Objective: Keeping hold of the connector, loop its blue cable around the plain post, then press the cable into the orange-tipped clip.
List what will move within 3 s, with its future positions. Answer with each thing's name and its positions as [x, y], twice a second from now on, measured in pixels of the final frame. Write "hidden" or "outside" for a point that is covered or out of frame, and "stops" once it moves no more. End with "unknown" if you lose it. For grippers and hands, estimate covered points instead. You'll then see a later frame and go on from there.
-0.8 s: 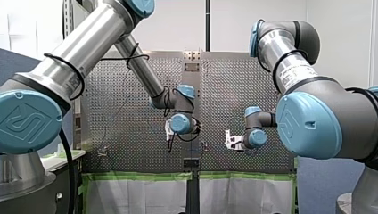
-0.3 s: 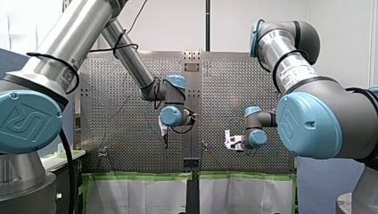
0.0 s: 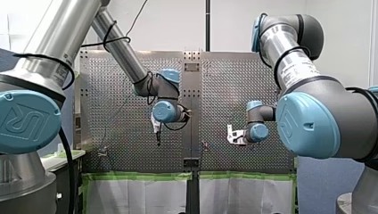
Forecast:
robot's left gripper: [186, 115] [176, 112] [172, 110] stops
robot's right gripper: [240, 141] [240, 128] stops

